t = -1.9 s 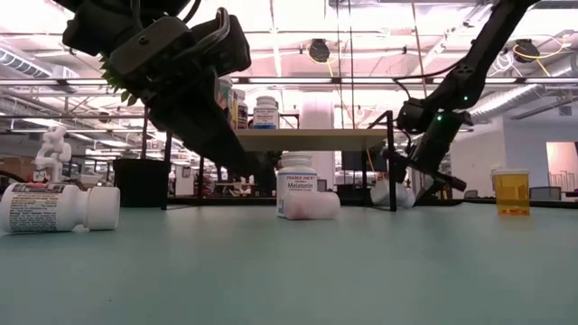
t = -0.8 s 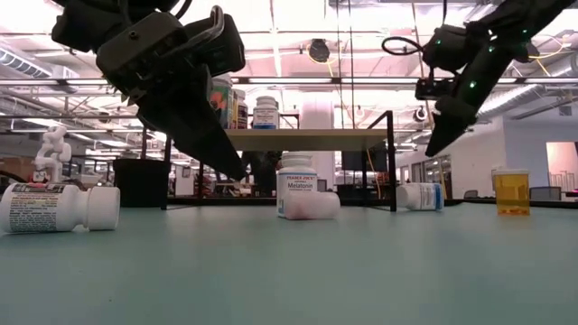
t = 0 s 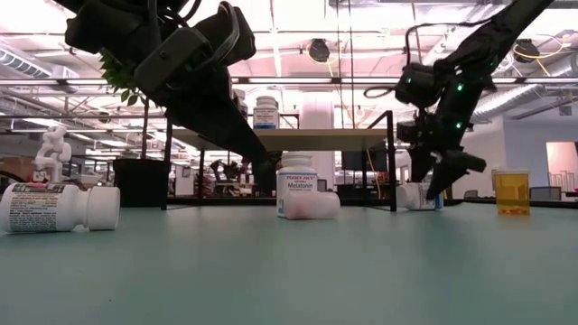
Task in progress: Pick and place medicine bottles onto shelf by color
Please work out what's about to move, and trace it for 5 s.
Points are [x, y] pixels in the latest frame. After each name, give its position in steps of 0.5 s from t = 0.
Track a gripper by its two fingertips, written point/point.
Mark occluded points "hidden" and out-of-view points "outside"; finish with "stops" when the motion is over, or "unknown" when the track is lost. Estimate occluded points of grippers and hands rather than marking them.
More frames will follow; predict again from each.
white melatonin bottle: [420, 197] [433, 194] [437, 152] [412, 73] [360, 32] [323, 35] [319, 47] [319, 53] [319, 56] [318, 47] [304, 54]
robot's left gripper: [266, 161]/[264, 158] [256, 154]/[261, 154] [259, 73]/[266, 60] [297, 43]/[305, 17] [319, 17]/outside [322, 32]/[332, 6] [313, 30]/[320, 9] [309, 65]/[315, 47] [320, 50]/[328, 27] [320, 41]/[326, 24] [299, 48]/[300, 35]
robot's right gripper: [429, 195]/[415, 184] [449, 202]/[440, 196] [453, 164]/[448, 161] [413, 89]/[402, 103] [324, 51]/[319, 58] [309, 57]/[305, 66] [310, 72]/[305, 83] [310, 75]/[306, 85] [310, 80]/[306, 90] [309, 62]/[305, 74] [307, 81]/[307, 92]

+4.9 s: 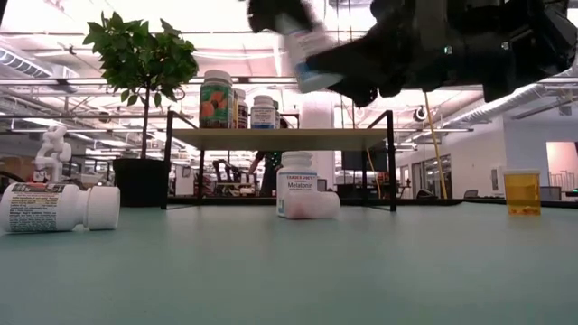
white melatonin bottle: [309, 49] [283, 74] [264, 95] [259, 105] [263, 109] stops
robot's left gripper: [308, 45]/[311, 30] [287, 64]/[286, 59] [267, 95]/[266, 94] [264, 99]/[263, 97] [268, 107]/[267, 106] [268, 108]/[267, 107] [267, 108]/[266, 108] [268, 91]/[266, 95] [238, 25]/[234, 14] [134, 84]/[116, 72] [259, 101]/[268, 92]
robot's right gripper: [309, 64]/[305, 78] [311, 118]/[317, 122] [314, 121]/[316, 124] [315, 126]/[318, 130] [316, 124]/[317, 130] [316, 125]/[317, 130] [317, 126]/[317, 132] [317, 127]/[317, 132] [324, 111]/[317, 116] [333, 59]/[324, 80] [311, 128]/[314, 140]

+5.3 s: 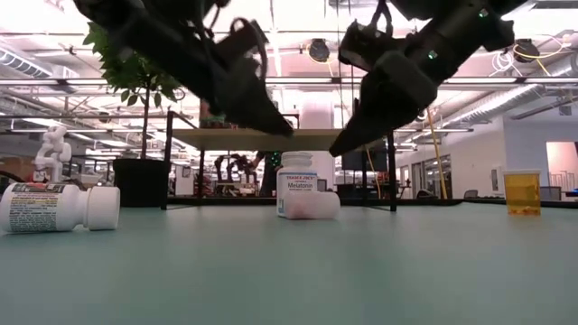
white melatonin bottle: [297, 185] [297, 185] [298, 184] [305, 179] [313, 169] [314, 169] [315, 153] [315, 112] [314, 99] [306, 112] [301, 121]
robot's left gripper: [280, 130]/[293, 131] [288, 169]/[300, 178] [297, 184]/[308, 190] [306, 180]/[311, 185] [314, 170]/[319, 175] [316, 171]/[321, 173] [299, 147]/[308, 143] [282, 131]/[290, 121] [272, 145]/[279, 137] [278, 140]/[288, 131] [275, 145]/[285, 137]
robot's right gripper: [333, 153]/[335, 154] [345, 138]/[344, 140] [320, 125]/[318, 128] [306, 113]/[303, 119] [310, 145]/[305, 148] [309, 145]/[306, 147] [312, 141]/[309, 144] [308, 84]/[309, 84] [309, 75]/[313, 72] [302, 93]/[304, 96] [300, 110]/[301, 114]

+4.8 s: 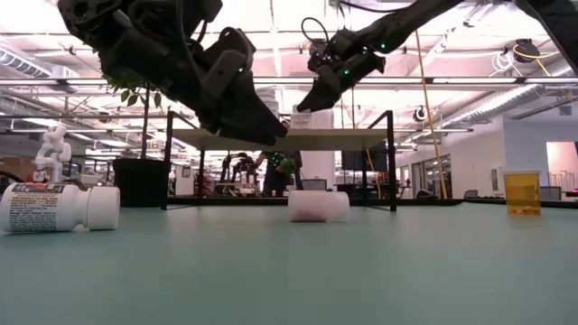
orange pill bottle: [522, 193] [522, 193] [522, 193] [522, 193] [522, 193] [522, 193] [522, 193] [524, 192] [519, 198] [443, 206] [378, 205]
robot's left gripper: [276, 143]/[287, 134] [267, 155]/[278, 146] [266, 154]/[277, 142] [273, 141]/[283, 123] [296, 96]/[303, 68] [290, 111]/[295, 86] [290, 108]/[295, 82] [291, 106]/[296, 81] [291, 107]/[296, 81] [292, 107]/[298, 81] [270, 143]/[277, 125]
robot's right gripper: [300, 107]/[301, 111] [299, 109]/[301, 114] [317, 75]/[319, 83] [394, 87]/[399, 93] [477, 111]/[479, 117] [523, 157]/[527, 156] [516, 162]/[523, 160] [519, 174]/[526, 170] [497, 171]/[502, 176] [463, 128]/[465, 148] [453, 133]/[456, 164]

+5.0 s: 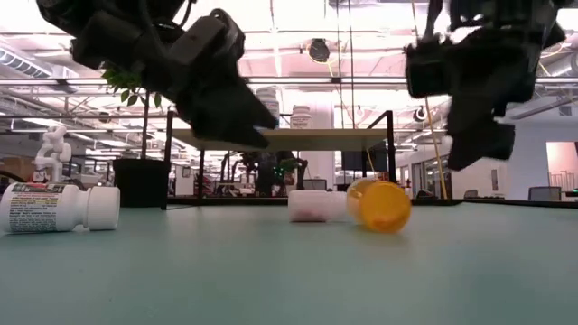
orange pill bottle: [378, 205] [336, 205] [309, 205] [301, 195] [298, 179] [295, 163] [316, 125] [354, 70] [360, 61] stops
robot's left gripper: [270, 143]/[277, 125] [262, 174]/[265, 162] [249, 208]/[261, 197] [243, 216]/[257, 205] [245, 217]/[260, 206] [245, 217]/[257, 210] [239, 202]/[250, 197] [315, 62]/[330, 36] [356, 43]/[376, 20] [361, 23]/outside [352, 50]/[367, 27]
robot's right gripper: [453, 133]/[456, 164] [378, 170]/[425, 231] [330, 186]/[385, 221] [315, 185]/[368, 221] [318, 205]/[359, 230] [338, 218]/[349, 221] [332, 136]/[336, 143] [373, 89]/[363, 101] stops

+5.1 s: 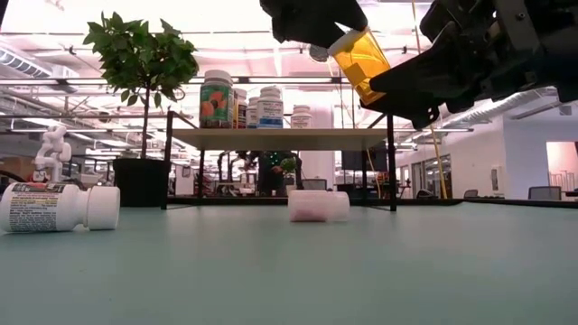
orange pill bottle: [360, 64] [361, 60] [359, 53] [348, 57] [324, 55] [309, 59] [305, 88] [303, 106] [303, 109] [301, 114] [300, 115]
robot's left gripper: [352, 50]/[365, 29] [356, 44]/[366, 23] [355, 47]/[368, 21] [347, 61]/[356, 44] [322, 42]/[331, 28] [294, 65]/[307, 56] [300, 96]/[312, 91] [299, 99]/[308, 97] [301, 101]/[310, 100] [297, 112]/[306, 112] [301, 111]/[310, 110]
robot's right gripper: [371, 87]/[363, 104] [370, 80]/[362, 99] [368, 71]/[361, 91] [371, 70]/[360, 94] [365, 103]/[364, 130] [361, 111]/[363, 135] [358, 125]/[359, 146] [364, 140]/[365, 158] [367, 143]/[367, 162] stops

